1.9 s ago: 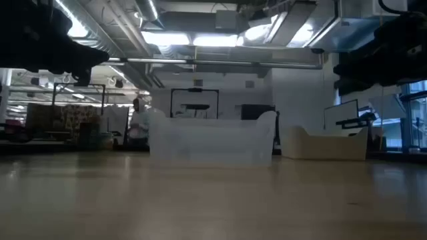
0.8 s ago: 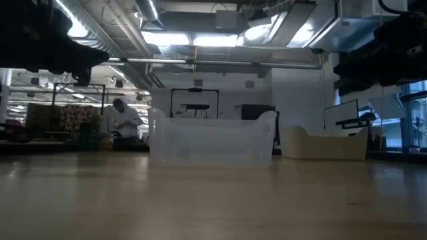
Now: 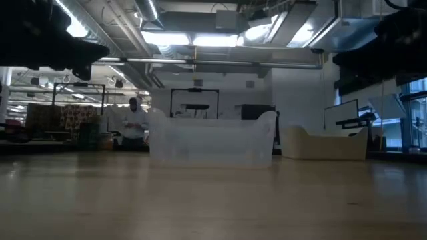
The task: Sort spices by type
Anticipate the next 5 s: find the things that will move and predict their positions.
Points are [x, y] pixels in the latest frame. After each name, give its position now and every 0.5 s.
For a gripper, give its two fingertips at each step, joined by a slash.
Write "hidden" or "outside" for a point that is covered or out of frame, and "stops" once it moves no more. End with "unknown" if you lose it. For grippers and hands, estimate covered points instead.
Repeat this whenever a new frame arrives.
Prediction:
robot's left gripper: [108, 51]/[108, 51] [111, 41]/[111, 41] [109, 20]/[109, 20] [108, 19]/[108, 19] [104, 7]/[104, 7] stops
robot's right gripper: [335, 61]/[333, 63] [332, 36]/[331, 39] [324, 26]/[323, 28] [323, 43]/[322, 45] [394, 97]/[392, 97] outside outside outside outside outside outside

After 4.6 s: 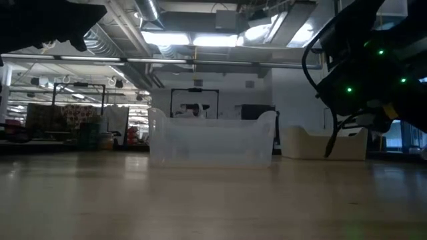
glass jar of reddish-brown spice: hidden hidden [423, 153] [425, 153] [409, 137] [344, 100] [264, 69] [232, 52] [221, 45] [211, 38] [201, 30]
robot's left gripper: [106, 10]/[106, 10] [106, 10]/[106, 10] [106, 10]/[106, 10] [106, 10]/[106, 10] [106, 10]/[106, 10] [113, 23]/[113, 23] [131, 46]/[131, 46] [161, 47]/[161, 47] [193, 58]/[195, 53] [199, 57]/[205, 50] [200, 47]/[206, 40]
robot's right gripper: outside outside outside outside [419, 148]/[404, 143] [323, 103]/[323, 104] [251, 57]/[253, 63] [223, 42]/[225, 47] [217, 26]/[216, 33] [211, 6]/[210, 14] [198, 15]/[198, 24]

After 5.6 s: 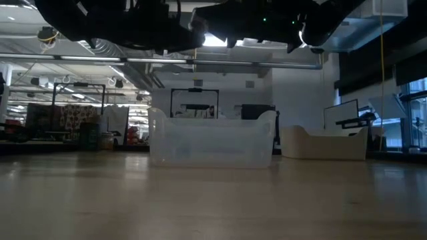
glass jar of reddish-brown spice: [198, 27] [199, 28] [199, 29] [199, 31] [199, 31] [195, 44] [187, 67] [179, 93] [175, 110] [179, 110] [186, 100]
translucent plastic bin: [211, 140] [211, 140] [211, 140] [211, 140] [211, 140] [211, 140] [211, 140] [212, 140] [214, 140] [219, 140] [222, 140]
robot's left gripper: [203, 42]/[204, 40] [202, 42]/[205, 39] [202, 39]/[206, 31] [200, 44]/[205, 38] [201, 42]/[204, 38] [197, 58]/[199, 62] [190, 64]/[183, 77] [183, 95]/[170, 106] [183, 110]/[169, 120] [189, 105]/[176, 117] [198, 91]/[185, 103]
robot's right gripper: [197, 14]/[197, 23] [197, 15]/[197, 23] [196, 21]/[197, 29] [196, 16]/[197, 25] [196, 18]/[197, 26] [218, 2]/[216, 22] [256, 33]/[248, 52] [257, 33]/[250, 53] [256, 32]/[250, 53] [256, 32]/[250, 53] [253, 28]/[247, 55]

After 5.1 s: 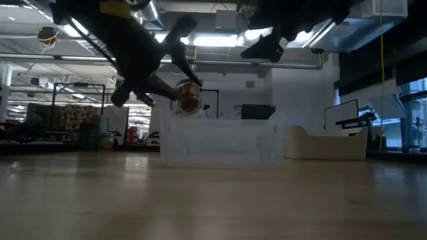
glass jar of reddish-brown spice: [188, 97] [196, 81] [197, 82] [197, 82] [197, 87] [195, 96] [193, 105] [189, 115] [188, 127] [192, 137] [192, 137]
translucent plastic bin: [222, 140] [222, 140] [222, 140] [222, 140] [222, 140] [222, 140] [222, 140] [222, 135] [219, 132] [213, 137] [213, 137]
robot's left gripper: [200, 85]/[187, 98] [207, 70]/[194, 84] [207, 69]/[194, 83] [207, 69]/[194, 83] [206, 69]/[192, 86] [197, 60]/[187, 76] [159, 42]/[156, 47] [148, 42]/[144, 38] stops
robot's right gripper: [248, 28]/[242, 56] [218, 59]/[219, 86] [186, 58]/[194, 90] [187, 73]/[193, 89] [190, 77]/[195, 91] [198, 86]/[202, 96] [189, 93]/[193, 100] [178, 115]/[182, 119] [180, 131]/[183, 134] [182, 136]/[185, 138] [182, 134]/[184, 137]

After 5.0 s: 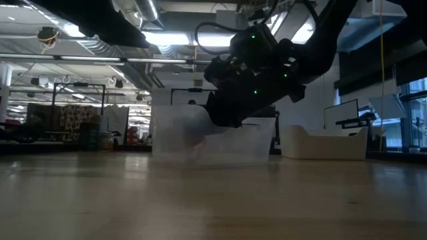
glass jar of reddish-brown spice: [192, 137] [196, 139] [200, 141] [201, 141] [193, 141] [189, 141] stops
robot's left gripper: [149, 45]/[146, 40] [149, 47]/[146, 42] [146, 111]/[144, 111] [152, 138]/[155, 142] [155, 136]/[160, 139] [151, 115]/[154, 117] [135, 65]/[141, 64] [127, 90]/[132, 96] [126, 115]/[126, 122] [120, 126]/[116, 133] [113, 126]/[110, 133]
robot's right gripper: [182, 134]/[184, 137] [190, 94]/[192, 102] [266, 103]/[269, 97] [268, 131]/[270, 123] [271, 132]/[272, 128] [280, 107]/[278, 106] [276, 111]/[277, 107] [272, 132]/[275, 127] [272, 134]/[275, 130] stops

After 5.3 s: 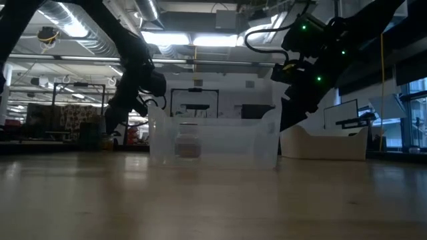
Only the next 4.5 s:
glass jar of yellow-brown spice: [106, 141] [106, 141] [106, 141] [106, 142] [116, 141] [119, 141] [129, 139] [130, 138] [128, 141] [125, 142]
robot's left gripper: [112, 127]/[109, 134] [108, 132]/[104, 138] [106, 134]/[101, 140] [106, 134]/[104, 136] [113, 132]/[112, 133] [116, 132]/[115, 133] [126, 129]/[125, 130] [122, 127]/[121, 129] [123, 131]/[121, 133] [119, 132]/[117, 134]

